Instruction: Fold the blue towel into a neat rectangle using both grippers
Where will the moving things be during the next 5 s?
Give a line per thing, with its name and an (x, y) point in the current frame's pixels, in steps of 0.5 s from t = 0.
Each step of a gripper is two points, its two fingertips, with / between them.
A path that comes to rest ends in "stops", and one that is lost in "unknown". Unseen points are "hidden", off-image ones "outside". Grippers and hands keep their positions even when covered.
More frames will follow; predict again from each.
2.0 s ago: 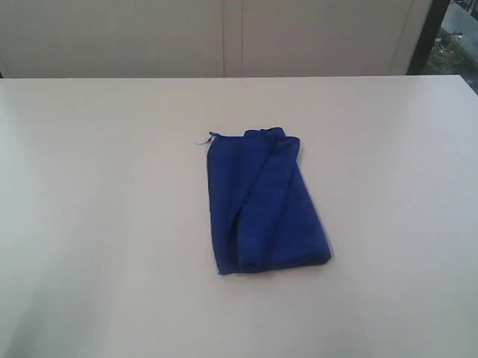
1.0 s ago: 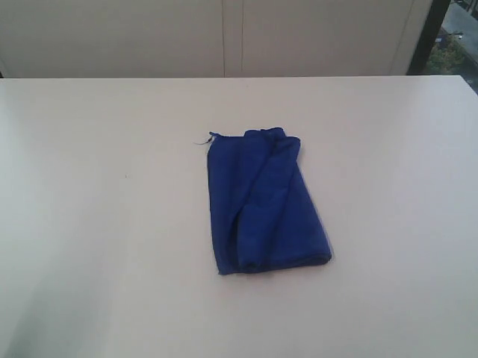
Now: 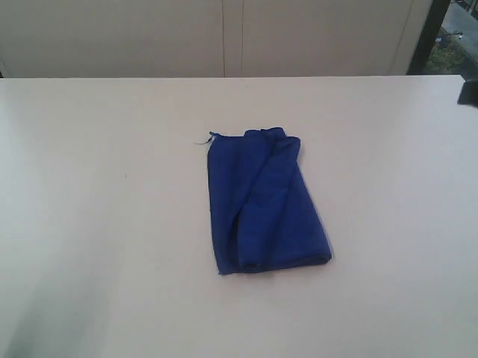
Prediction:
robot's left gripper: outside outside outside outside outside outside outside outside outside (18, 149)/(21, 148) (190, 128)/(192, 128)
robot's right gripper: outside (349, 109)/(349, 109) (271, 122)/(285, 126) (260, 135)/(275, 141) (276, 115)/(277, 115) (293, 118)/(294, 118) (293, 120)/(294, 120) (293, 120)/(294, 120) (293, 120)/(294, 120) (310, 124)/(311, 124) (313, 132)/(314, 133)

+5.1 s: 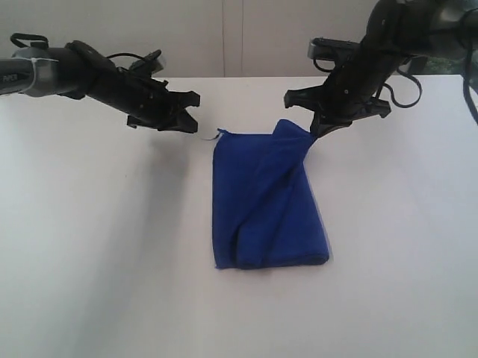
blue towel: (264, 200) (264, 200) (264, 200) (255, 191) (255, 169) (252, 156) (239, 210) (242, 254) (240, 244) (238, 215) (237, 209)
robot's left gripper: (198, 129)/(200, 128) (216, 135)/(234, 131) (224, 140)/(235, 138) (200, 130)/(203, 129) (139, 89)/(141, 89) (53, 41)/(56, 42) outside (22, 140)/(27, 141) (55, 132)/(59, 132) (64, 124)/(67, 123) (67, 131)/(70, 131)
robot's right gripper: (313, 134)/(313, 134) (312, 142)/(312, 142) (312, 142)/(312, 142) (317, 124)/(317, 124) (378, 72)/(378, 72) (461, 46)/(461, 46) outside (449, 114)/(450, 113) (421, 127)/(422, 127) (421, 116)/(422, 116) (403, 123)/(404, 123)

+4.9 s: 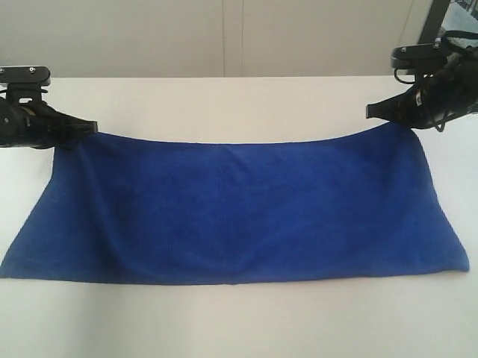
robot's left gripper: (68, 129)/(71, 128) (60, 130)/(63, 130) (46, 134)/(78, 129) (46, 149)/(61, 148) (54, 216)/(56, 216) (40, 226)/(43, 226) (53, 204)/(55, 204) (31, 230)/(34, 230) (25, 265)/(28, 265) (22, 282)/(25, 282) (21, 281)/(24, 281)
robot's right gripper: (405, 122)/(406, 122) (400, 123)/(408, 123) (401, 123)/(424, 124) (404, 122)/(404, 122) (387, 148)/(387, 148) (386, 147)/(386, 147) (395, 134)/(395, 134) (435, 167)/(435, 167) (439, 249)/(439, 249) (449, 270)/(449, 270) (454, 265)/(454, 265)

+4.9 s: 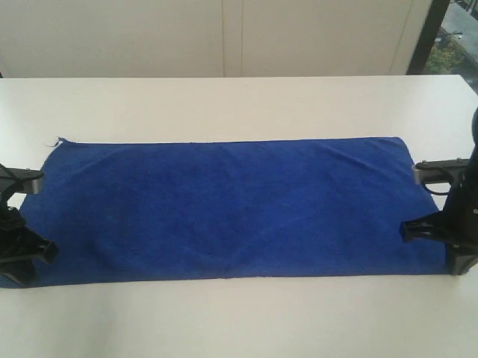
blue towel: (230, 212) (230, 212) (230, 212) (230, 211) (246, 212) (256, 210) (252, 208) (209, 208) (186, 213) stops
robot's left gripper: (21, 282)/(23, 282) (19, 241)/(22, 242) outside outside stops
robot's right gripper: (455, 275)/(455, 275) (457, 194)/(457, 194) (431, 180)/(434, 180) (404, 195)/(431, 196) (422, 195)/(423, 195) outside (413, 117)/(415, 117) (240, 85)/(241, 85) (108, 179)/(109, 178) (85, 186)/(109, 179) (135, 137)/(152, 131)

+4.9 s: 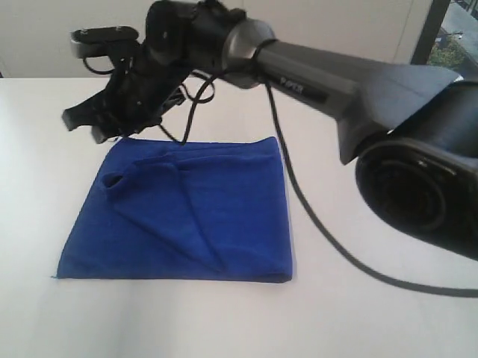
blue towel: (186, 213) (188, 213) (200, 210) (222, 215) (245, 229) (261, 234) (271, 225) (281, 217) (289, 212) (292, 211) (288, 212)
robot's right gripper: (92, 136)/(121, 129) (237, 125)/(237, 125) (260, 157)/(260, 157) (305, 173)/(305, 173) (370, 239)/(370, 239) (283, 132)/(284, 132) (271, 148)/(271, 148) (314, 147)/(314, 147) (344, 144)/(345, 144) (324, 138)/(324, 138) (238, 209)/(238, 209)

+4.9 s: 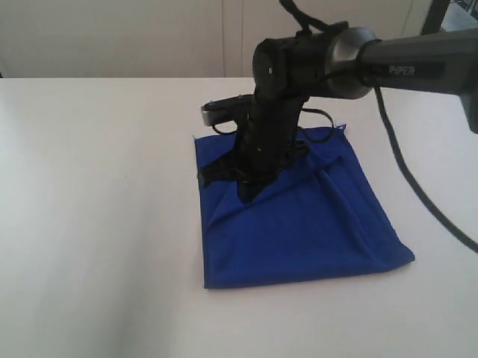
blue towel: (292, 211) (278, 216) (267, 219) stops
robot's right gripper: (242, 197)/(243, 197) (227, 230)/(227, 230) (197, 232)/(197, 232) (260, 150)/(260, 150) (266, 149)/(278, 147) (275, 159)/(292, 156) (274, 169)/(292, 166) (282, 162)/(284, 162) (278, 163)/(288, 162) (275, 163)/(287, 162) (265, 155)/(277, 154)

